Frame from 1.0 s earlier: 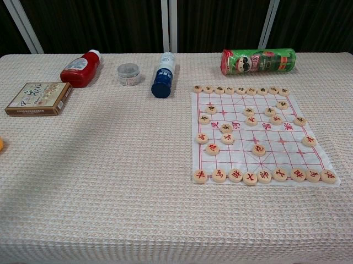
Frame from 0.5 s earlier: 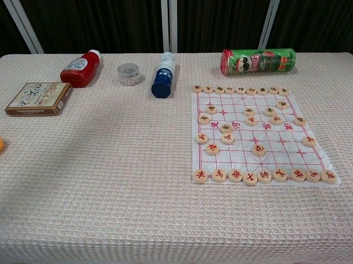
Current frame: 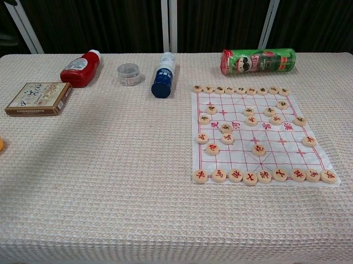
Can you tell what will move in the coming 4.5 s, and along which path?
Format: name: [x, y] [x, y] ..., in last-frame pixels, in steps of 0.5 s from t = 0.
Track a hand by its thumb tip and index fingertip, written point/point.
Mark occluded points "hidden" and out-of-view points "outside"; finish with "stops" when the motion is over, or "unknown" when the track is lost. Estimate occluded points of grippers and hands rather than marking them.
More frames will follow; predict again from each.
round wooden chess piece with red soldier character: [227, 139] [227, 139] [227, 139] [227, 139] [227, 139] [228, 139] [227, 133] [229, 126] stops
right robot hand: outside [300, 106]/[271, 77] [261, 140]/[236, 118] [238, 144]/[219, 127] [231, 146]/[218, 132] [232, 146]/[221, 135] [229, 140]/[220, 128] [231, 133]/[223, 121] [230, 133]/[222, 122] [231, 131]/[212, 112]

